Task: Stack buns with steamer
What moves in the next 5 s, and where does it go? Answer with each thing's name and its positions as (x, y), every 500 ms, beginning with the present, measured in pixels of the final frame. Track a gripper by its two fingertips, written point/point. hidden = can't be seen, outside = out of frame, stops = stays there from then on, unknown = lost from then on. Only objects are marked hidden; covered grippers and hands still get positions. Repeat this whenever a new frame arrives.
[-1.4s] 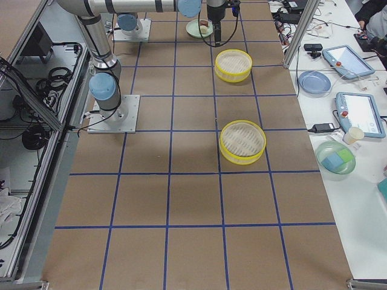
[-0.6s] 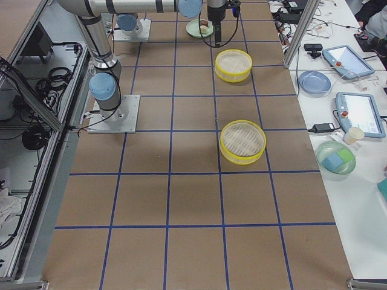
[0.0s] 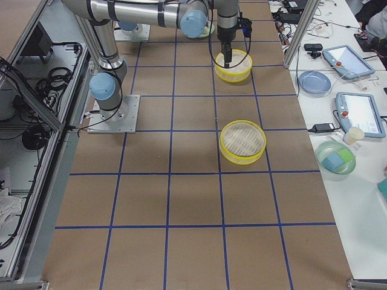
yellow steamer tray: (242, 142) (242, 142) (242, 142) (242, 142) (241, 142) (240, 142) (239, 142) (238, 137) (240, 119) (241, 99) (240, 81)
white bun: hidden hidden hidden (205, 29) (207, 28) (215, 32) (224, 37) (231, 43) (232, 52) hidden hidden
robot's left gripper: outside/(210, 5) (207, 14)/(207, 20) (206, 26)/(206, 31) (205, 29)/(205, 34) (207, 30)/(207, 31) (220, 21)/(220, 21) (234, 28)/(235, 28) (233, 45)/(234, 45) (233, 50)/(235, 50) (233, 45)/(242, 44) (232, 25)/(238, 29)
robot's right gripper: (224, 55)/(227, 68) (237, 97)/(240, 112) (244, 134)/(245, 150) (242, 149)/(244, 165) (240, 153)/(243, 168) (240, 160)/(241, 164) (241, 160)/(241, 162) (243, 156)/(243, 158) (245, 134)/(245, 135) (244, 115)/(244, 116) (239, 93)/(239, 94)

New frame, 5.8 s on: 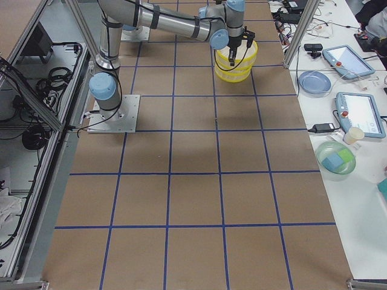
robot's left gripper: (217, 5)/(217, 13) (209, 16)/(206, 23) (209, 21)/(206, 27) (208, 21)/(205, 27) (207, 19)/(205, 25) (204, 22)/(203, 27) (204, 23)/(204, 24) (207, 18)/(207, 19) (212, 7)/(212, 8) (214, 3)/(214, 4) (216, 8)/(217, 9)

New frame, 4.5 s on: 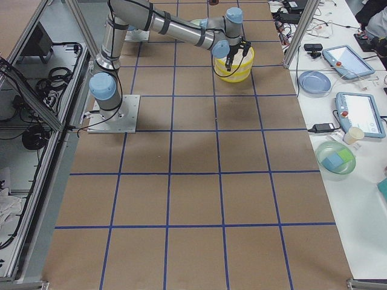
brown bun: (213, 2) (215, 6) (217, 10) hidden hidden hidden (235, 40) (237, 47) (238, 54) stops
robot's left gripper: (214, 3)/(214, 4) (216, 8)/(217, 9) (218, 11)/(219, 11) (223, 15)/(224, 15) (229, 20)/(230, 20) (234, 31)/(236, 31) (235, 39)/(237, 39) (231, 39)/(242, 37) (231, 35)/(242, 34) (230, 17)/(235, 22) outside/(221, 1)
robot's right gripper: (229, 69)/(229, 71) (230, 68)/(229, 71) (232, 65)/(230, 71) (235, 57)/(233, 66) (226, 38)/(224, 49) (214, 31)/(214, 43) (216, 34)/(216, 47) (215, 33)/(216, 46) (215, 33)/(216, 46) (214, 31)/(215, 44) (212, 31)/(213, 43)

